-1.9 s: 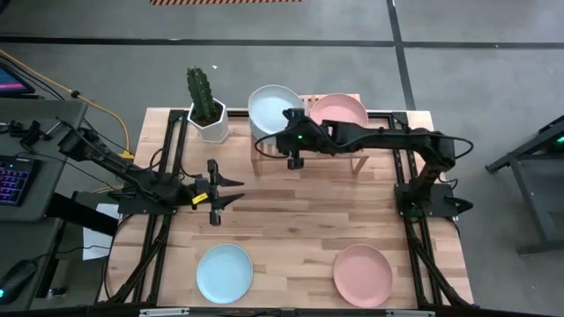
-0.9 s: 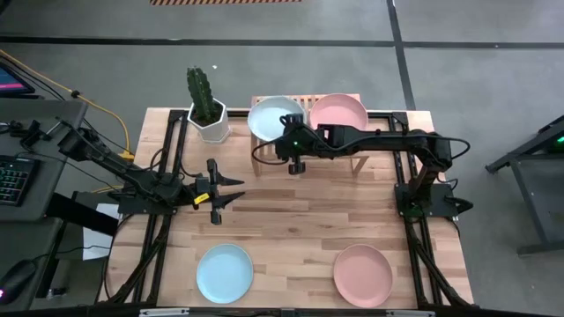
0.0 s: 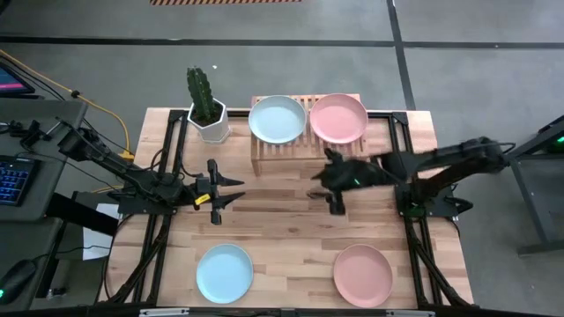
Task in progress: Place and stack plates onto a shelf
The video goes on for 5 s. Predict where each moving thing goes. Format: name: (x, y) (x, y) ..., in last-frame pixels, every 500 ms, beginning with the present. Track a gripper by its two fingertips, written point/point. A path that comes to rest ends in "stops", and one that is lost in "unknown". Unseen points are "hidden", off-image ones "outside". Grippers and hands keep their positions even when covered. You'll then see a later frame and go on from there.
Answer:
sky blue plate: (225, 273) (225, 273) (225, 273) (225, 273) (225, 274) (229, 261) (250, 199) (271, 137) (278, 114) (278, 117) (278, 119)
robot's left gripper: (244, 184)/(245, 192) (246, 210)/(244, 218) (248, 241)/(245, 248) (245, 245)/(241, 252) (242, 249)/(240, 253) (239, 238)/(239, 238) (270, 129)/(270, 129) (255, 92)/(255, 92) (256, 100)/(256, 100) (255, 100)/(258, 101) (255, 99)/(260, 102)
robot's right gripper: (313, 193)/(313, 180) (318, 217)/(318, 205) (317, 214)/(317, 201) stops

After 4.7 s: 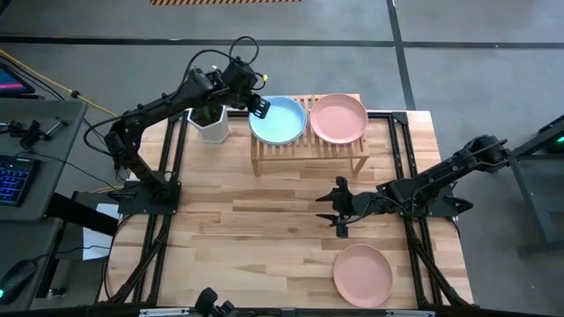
robot's left gripper: (255, 100)/(259, 103) (259, 98)/(263, 103) (288, 136)/(289, 143) (263, 164)/(263, 171) (257, 170)/(257, 178) (258, 171)/(258, 179) (263, 175)/(263, 183) stops
robot's right gripper: (316, 215)/(316, 202) (315, 213)/(316, 201) (315, 214)/(316, 201) (316, 214)/(317, 202) (316, 214)/(317, 201) (326, 227)/(327, 217) (350, 247)/(353, 238) (359, 248)/(363, 239) stops

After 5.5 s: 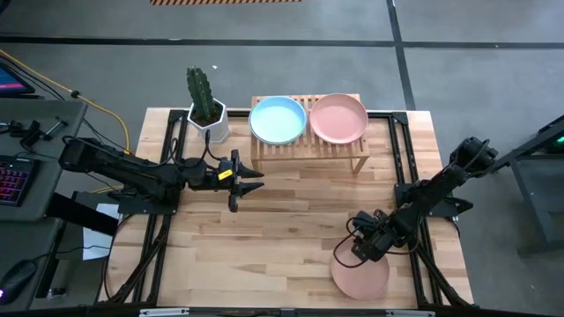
pink plate: (360, 269) (357, 253) (356, 247) stops
robot's right gripper: (354, 241)/(360, 233) (354, 225)/(362, 219) (351, 218)/(359, 212) (354, 223)/(362, 217) (354, 223)/(362, 217) (358, 228)/(366, 221) (359, 229)/(366, 222) stops

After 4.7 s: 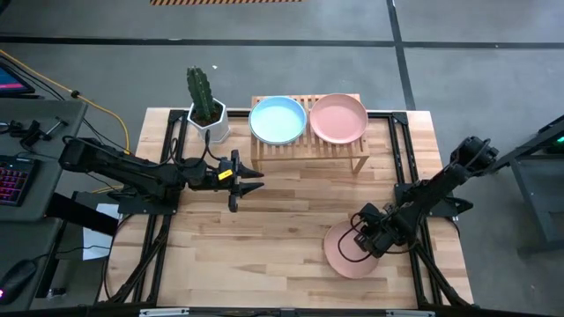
pink plate: (352, 249) (351, 247) (347, 248) (341, 250) (331, 224) (333, 146) (340, 117) (339, 110) (337, 117) stops
robot's right gripper: (363, 229)/(367, 225) (364, 227)/(364, 226) (363, 226)/(363, 226) (358, 226)/(358, 226) (339, 212)/(339, 212) (359, 132)/(359, 132) (372, 100)/(372, 100) (366, 99)/(366, 99) (364, 104)/(368, 103) (371, 116)/(382, 111) (380, 139)/(386, 132)

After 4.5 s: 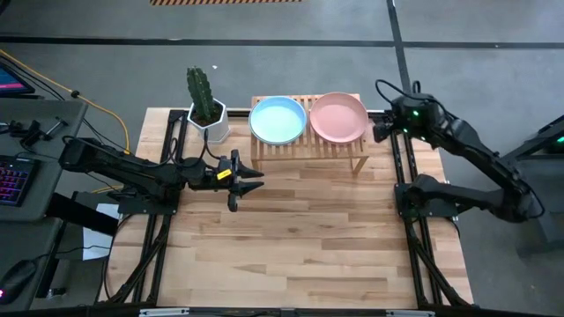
robot's left gripper: (264, 175)/(264, 183) (264, 165)/(265, 173) (248, 153)/(248, 154) (233, 174)/(233, 174) (230, 178)/(230, 178) (229, 177)/(229, 177) (229, 173)/(229, 173) stops
robot's right gripper: (372, 118)/(383, 112) (380, 140)/(385, 132) (384, 139)/(384, 138) (384, 139)/(384, 139) (384, 149)/(384, 149) (375, 157)/(375, 157) (359, 171)/(359, 171) (356, 183)/(356, 183) (359, 184)/(359, 184) (357, 175)/(357, 175) (352, 186)/(352, 186)

